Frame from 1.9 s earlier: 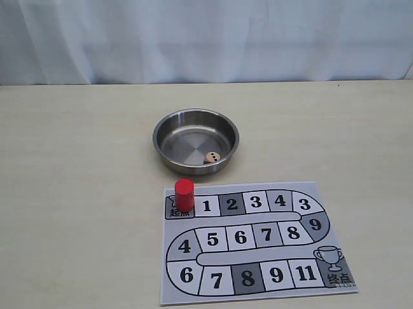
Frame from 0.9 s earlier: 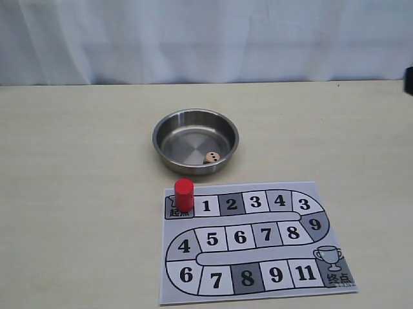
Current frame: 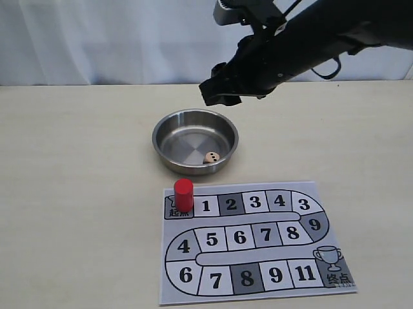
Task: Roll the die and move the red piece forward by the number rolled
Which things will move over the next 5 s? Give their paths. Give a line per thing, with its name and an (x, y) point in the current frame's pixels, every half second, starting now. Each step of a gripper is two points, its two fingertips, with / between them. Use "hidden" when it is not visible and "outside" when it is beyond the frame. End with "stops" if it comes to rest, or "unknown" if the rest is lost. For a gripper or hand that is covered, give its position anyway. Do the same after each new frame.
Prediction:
wooden die: (212, 160) (212, 160) (212, 160) (212, 160) (211, 160) (211, 156) (211, 127) (256, 150) (322, 172) (390, 189) (265, 205)
robot's right gripper: (204, 100)/(230, 91) (200, 123)/(223, 115) (199, 148)/(221, 141) (196, 160)/(217, 153) (196, 161)/(217, 153) (199, 161)/(214, 155) (197, 118)/(213, 113) (235, 144)/(252, 137) (330, 174)/(350, 169) (372, 181)/(395, 176) (288, 181)/(334, 176)

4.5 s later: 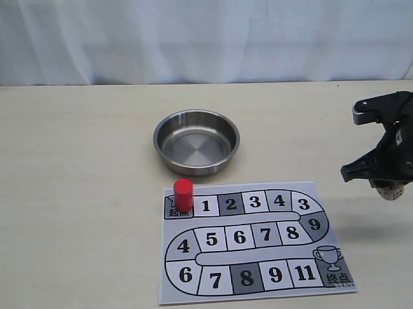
wooden die: (390, 189) (265, 205) (190, 209) stops
red cylindrical game piece: (184, 196) (184, 196) (175, 194) stops
robot's right gripper: (372, 181)/(395, 176) (288, 181)/(334, 176) (289, 180)/(337, 172) (289, 179)/(337, 172) (279, 186)/(299, 180) (236, 198)/(237, 196) (214, 216)/(215, 215) (210, 221)/(212, 219) (210, 220)/(212, 219) (205, 225)/(217, 216) (176, 198)/(203, 182)

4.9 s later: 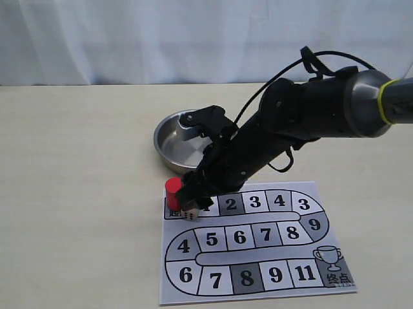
red cylindrical game piece: (175, 194) (175, 194) (175, 194) (175, 194) (174, 191) (174, 187) (174, 183) (191, 179) (215, 191) (219, 191) (229, 193)
robot's right gripper: (181, 206)/(208, 189) (155, 186)/(184, 170) (159, 191)/(187, 174) (160, 195)/(188, 179) (165, 194)/(184, 183) (165, 193)/(183, 183) (162, 182)/(181, 172) (193, 175)/(212, 166) (204, 195)/(222, 186) (203, 191)/(221, 181) (216, 189)/(234, 179)

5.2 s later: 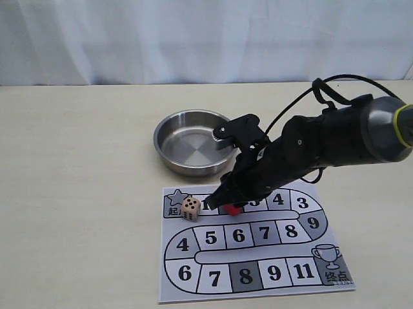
red cylindrical game piece: (233, 199) (245, 193) (257, 187) (264, 195) (265, 197) (274, 184) (281, 192) (282, 184) (297, 186) (299, 194) (300, 193)
robot's right gripper: (221, 198)/(239, 188) (227, 178)/(246, 169) (246, 181)/(265, 173) (254, 196)/(273, 188) (254, 197)/(273, 189) (258, 178)/(277, 171) (272, 182)/(292, 176) (272, 186)/(291, 180) (290, 178)/(311, 174) (290, 191)/(310, 186) (291, 189)/(310, 184)

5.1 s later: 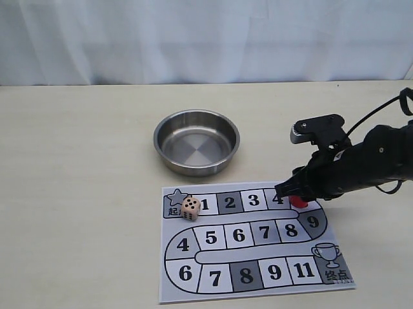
robot's right gripper: (291, 189)/(310, 184) (284, 187)/(316, 180) (307, 158)/(318, 157) (367, 159)/(370, 158) (384, 138)/(387, 137) outside outside outside outside outside outside

